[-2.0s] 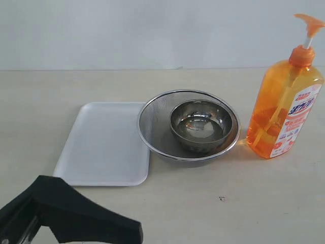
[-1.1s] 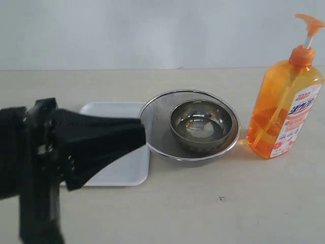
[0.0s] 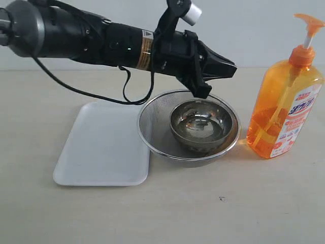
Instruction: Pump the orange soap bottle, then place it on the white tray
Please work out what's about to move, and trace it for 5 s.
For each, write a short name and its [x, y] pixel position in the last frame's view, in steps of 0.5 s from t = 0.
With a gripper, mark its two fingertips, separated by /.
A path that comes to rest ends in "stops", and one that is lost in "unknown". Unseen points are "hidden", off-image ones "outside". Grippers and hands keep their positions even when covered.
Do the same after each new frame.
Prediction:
orange soap pump bottle: [285, 103] [285, 103] [288, 102] [290, 103] [290, 105] [294, 108] stops
robot's left gripper: [236, 70]/[237, 71] [252, 65]/[253, 67] [259, 77]/[260, 79] [262, 73]/[263, 75] [277, 75]/[278, 76] [278, 93]/[279, 95] [269, 77]/[270, 78] [244, 42]/[244, 43] [214, 63]/[215, 64] [212, 66]/[212, 68] [161, 127]/[161, 131]
robot's right gripper: outside outside outside outside outside outside [323, 77]/[323, 77] outside outside outside [315, 140]/[315, 140]

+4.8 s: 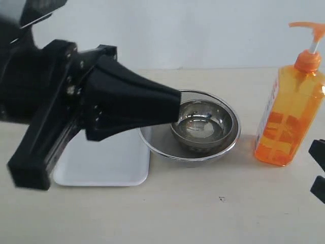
robot's left gripper: [185, 98]/[184, 101] [137, 144]/[136, 150] [129, 142]/[128, 148] stops
robot's right gripper: [314, 145]/[314, 145] [316, 130]/[316, 130] [316, 133]/[316, 133] [319, 127]/[319, 127] [323, 126]/[323, 126] outside [311, 109]/outside [279, 104]/outside [265, 117]/[318, 118] [261, 111]/[312, 115] [266, 109]/[302, 110]

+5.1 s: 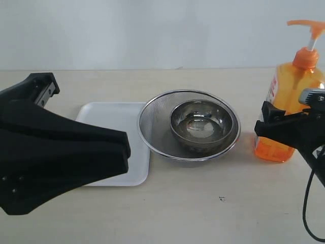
orange soap pump bottle: [290, 105] [281, 102] [279, 104] [279, 107] [277, 108] [274, 108] [274, 108] [274, 108] [273, 108] [271, 108] [269, 107]
robot's left gripper: [129, 142]/[128, 148] [129, 142]/[128, 148] [129, 142]/[128, 148] [129, 142]/[128, 148] [129, 142]/[128, 148] [129, 142]/[128, 148] [128, 136]/[127, 140] [126, 88]/[128, 90] [177, 20]/[179, 20] [222, 1]/[224, 1] [233, 34]/[235, 34]
robot's right gripper: [265, 107]/[301, 109] [259, 109]/[293, 104] [260, 112]/[294, 103] [265, 117]/[298, 102] [264, 121]/[297, 104] [260, 122]/[291, 103] [260, 122]/[291, 103] [260, 122]/[291, 103] [259, 122]/[291, 103] [258, 124]/[288, 103] [258, 123]/[288, 103]

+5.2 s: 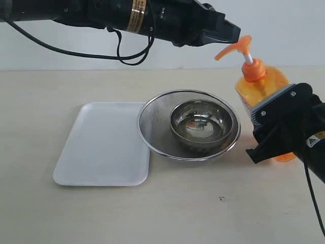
robot's left gripper: [240, 36]/[242, 36] [245, 27]/[247, 27] [249, 37]/[251, 37] [257, 44]/[259, 44] [261, 47]/[263, 47] [264, 56]/[266, 56] [255, 87]/[256, 87] [260, 41]/[262, 41] [241, 34]/[243, 34] [245, 41]/[246, 41] [244, 41]/[246, 42]

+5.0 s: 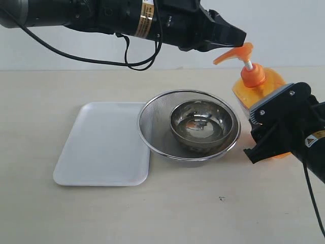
orange soap pump bottle: [266, 107] [265, 107] [265, 107] [269, 106] [269, 106] [272, 107] [274, 107] [269, 106] [268, 106] [280, 105] [286, 106]
robot's left gripper: [245, 42]/[247, 42] [230, 48]/[232, 48] [232, 51]/[233, 51] [231, 18]/[233, 18] [251, 39]/[253, 39] [253, 49]/[255, 49] [255, 57]/[257, 57] [255, 56]/[257, 56] [222, 37]/[224, 37] [183, 28]/[184, 28] [133, 43]/[135, 44]
robot's right gripper: [252, 121]/[281, 102] [251, 121]/[280, 102] [251, 121]/[280, 102] [255, 120]/[285, 101] [255, 120]/[285, 100] [257, 120]/[287, 101] [257, 119]/[287, 100] [257, 119]/[287, 100] [251, 118]/[281, 99] [260, 113]/[294, 100] [267, 109]/[302, 107]

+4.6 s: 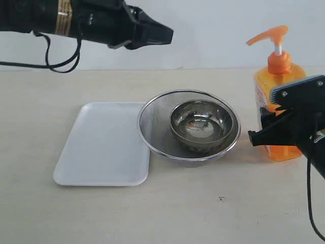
orange soap pump bottle: [282, 105] [287, 106] [290, 107] [289, 106] [289, 104] [288, 104] [288, 104] [288, 104] [289, 105] [289, 102] [289, 96]
robot's left gripper: [175, 35]/[176, 36] [123, 48]/[124, 49] [55, 114]/[56, 116] [27, 150]/[28, 153] [26, 149]/[27, 153] [21, 139]/[22, 141] outside/[2, 125] [0, 128]/[2, 128] stops
robot's right gripper: [262, 112]/[296, 101] [268, 109]/[304, 108] [270, 110]/[306, 110] [269, 111]/[306, 112] [266, 114]/[301, 114] [264, 116]/[299, 116] [264, 116]/[298, 116] [264, 114]/[298, 114] [265, 115]/[299, 114] [264, 109]/[298, 110] [261, 105]/[296, 105]

